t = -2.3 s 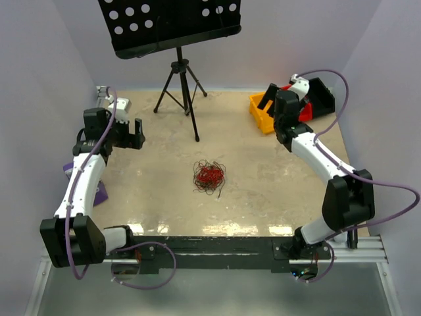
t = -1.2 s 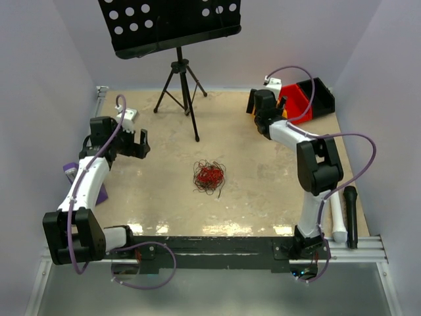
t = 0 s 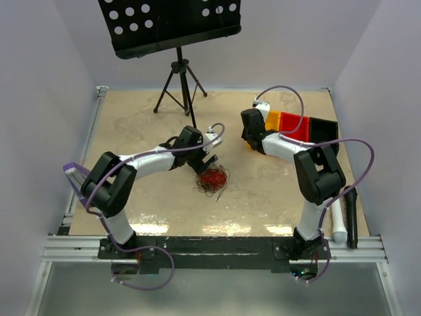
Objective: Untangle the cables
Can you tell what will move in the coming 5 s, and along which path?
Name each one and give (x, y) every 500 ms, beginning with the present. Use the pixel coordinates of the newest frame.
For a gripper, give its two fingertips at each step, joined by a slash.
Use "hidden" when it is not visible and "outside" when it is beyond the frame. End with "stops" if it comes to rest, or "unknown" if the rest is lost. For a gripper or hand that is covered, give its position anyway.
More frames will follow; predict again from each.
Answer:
row of yellow, red and black bins: (293, 132) (273, 139) (250, 147) (227, 154) (222, 155) stops
tangle of red and black cables: (212, 180) (216, 186) (218, 190) (220, 195) (220, 196) (220, 196) (206, 205) (197, 214) stops
thin brown cable: (212, 180) (216, 187) (218, 191) (221, 196) (221, 197) (220, 197) (207, 207) (197, 215) stops
thick red cable: (212, 178) (216, 185) (218, 189) (221, 193) (221, 194) (220, 194) (206, 204) (197, 212) stops
robot's left gripper: (194, 151)/(206, 167) (197, 166)/(207, 186) (170, 129)/(188, 146) (155, 132)/(175, 148) (144, 136)/(165, 149) (167, 154)/(183, 172) (179, 162)/(190, 183) (182, 170)/(190, 190) (183, 176)/(190, 197) stops
robot's right gripper: (248, 132)/(251, 133) (237, 139)/(241, 140) (206, 160)/(211, 160) (180, 167)/(185, 167) (171, 158)/(187, 160) (213, 173)/(228, 178) (207, 202)/(213, 203) (206, 204)/(217, 206) (215, 211)/(223, 212) (210, 209)/(217, 210) (209, 209)/(215, 209)

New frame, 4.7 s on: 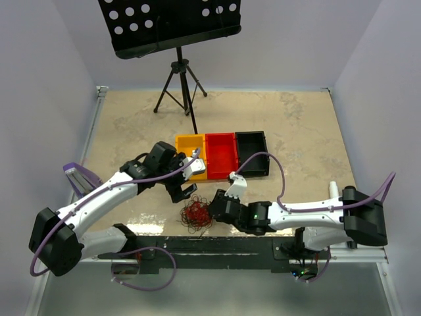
tangle of red and black cables: (197, 214) (197, 214) (197, 215) (199, 213) (199, 212) (213, 208) (228, 198) (240, 198) (238, 203) (245, 205) (247, 206)
thin brown cable: (198, 215) (198, 215) (198, 215) (203, 213) (208, 211) (227, 204) (244, 193) (255, 189) (244, 198) (252, 201) (256, 202)
thick red cable: (198, 213) (198, 213) (198, 214) (201, 212) (200, 210) (216, 206) (232, 196) (246, 197) (244, 200) (252, 203) (255, 204)
robot's left gripper: (183, 175)/(190, 197) (183, 175)/(190, 196) (195, 187)/(198, 209) (198, 198)/(200, 210) (195, 198)/(195, 199) (180, 197)/(180, 197) (153, 187)/(153, 187) (151, 178)/(155, 192) (188, 168)/(195, 190) (224, 183)/(229, 205) (243, 187)/(247, 208)
robot's right gripper: (208, 207)/(214, 208) (211, 206)/(215, 207) (212, 204)/(212, 204) (222, 198)/(223, 198) (244, 194)/(244, 194) (266, 174)/(266, 174) (295, 149)/(295, 149) (286, 147)/(286, 147) (244, 146)/(244, 146) (260, 163)/(260, 163) (270, 171)/(270, 171)

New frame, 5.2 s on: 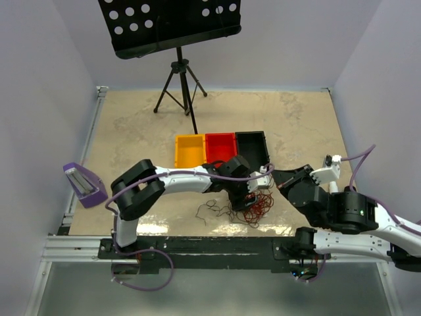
tangle of red and black cables: (247, 207) (229, 210) (193, 209) (177, 206) (176, 208) stops
thin brown cable: (257, 202) (247, 200) (249, 189) (300, 177) (322, 163) (279, 145) (266, 137) (252, 137) (258, 136) (261, 137) (251, 138)
thick red cable: (255, 205) (236, 207) (197, 204) (180, 199) (179, 202) stops
robot's left gripper: (245, 193)/(248, 210) (222, 199)/(222, 199) (175, 199)/(175, 200) (160, 194)/(160, 195) (170, 173)/(173, 193) (180, 170)/(185, 192) (172, 180)/(176, 198) (171, 179)/(175, 195) stops
robot's right gripper: (272, 171)/(272, 171) (283, 165)/(283, 165) (301, 149)/(301, 149) (348, 130)/(348, 131) (348, 110)/(348, 110) (299, 93)/(299, 93) (278, 87)/(278, 87) (274, 83)/(274, 83) (273, 87)/(273, 87) (270, 86)/(270, 86) (254, 81)/(254, 81)

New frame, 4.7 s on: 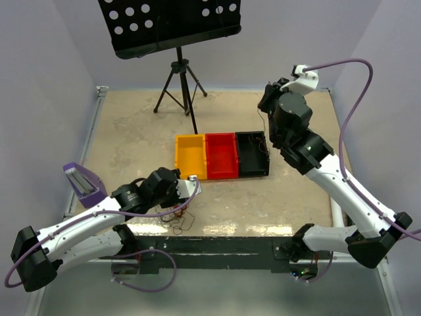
tangle of red and black cables: (176, 211) (176, 211) (176, 211) (176, 211) (176, 209) (176, 206) (176, 205) (176, 205) (176, 205) (175, 203) (178, 195)
thin brown cable: (261, 138) (245, 139) (248, 143) (251, 147) (251, 151) stops
thick red cable: (179, 205) (179, 205) (179, 205) (179, 205) (180, 204) (180, 200) (180, 199) (180, 199) (180, 200) (183, 196) (200, 182)
robot's left gripper: (169, 178)/(174, 194) (169, 178)/(174, 194) (168, 178)/(173, 195) (168, 179)/(173, 195) (166, 173)/(175, 196) (161, 165)/(172, 186) (157, 172)/(167, 194) (155, 176)/(164, 197) (155, 182)/(162, 202) (156, 188)/(156, 188) (151, 185)/(151, 185)
robot's right gripper: (269, 85)/(269, 85) (251, 82)/(252, 82) (263, 101)/(263, 101) (260, 126)/(260, 126) (249, 147)/(249, 147) (239, 132)/(257, 136) (203, 189)/(215, 188) (186, 191)/(193, 190) (187, 189)/(187, 189) (205, 187)/(205, 187) (255, 154)/(256, 154)

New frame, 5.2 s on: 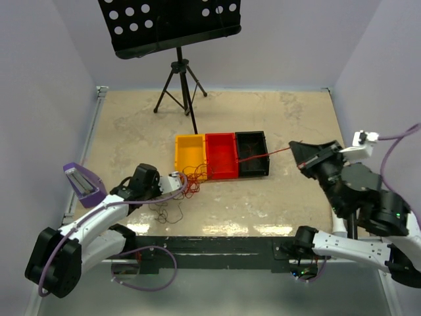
thick red cable: (210, 173) (253, 169) (282, 166) (274, 167) (247, 180) (216, 204) stops
robot's left gripper: (148, 186)/(148, 186) (144, 186)/(144, 186) (142, 184)/(142, 184) (139, 181)/(139, 181) (140, 186)/(140, 186) (139, 191)/(139, 191) stops
robot's right gripper: (291, 141)/(291, 141) (379, 130)/(379, 131) outside outside (264, 154)/(265, 154) (221, 193)/(235, 193) (208, 193)/(224, 188) (204, 195)/(219, 188) (205, 196)/(218, 190) (206, 200)/(219, 195) (204, 193)/(221, 186)

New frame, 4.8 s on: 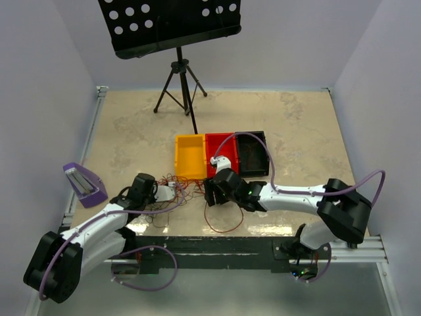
thick red cable: (214, 205) (214, 205) (214, 205) (206, 211) (209, 210) (226, 192) (275, 160) (255, 157) (229, 153) (224, 153) (223, 154)
robot's right gripper: (206, 197)/(220, 191) (205, 196)/(222, 189) (203, 197)/(218, 191) (198, 204)/(205, 202) (212, 203)/(212, 203) (238, 171)/(238, 171) (290, 136)/(291, 136) (268, 134)/(268, 134) (230, 132)/(230, 132) (231, 129)/(231, 129) (225, 137)/(225, 137)

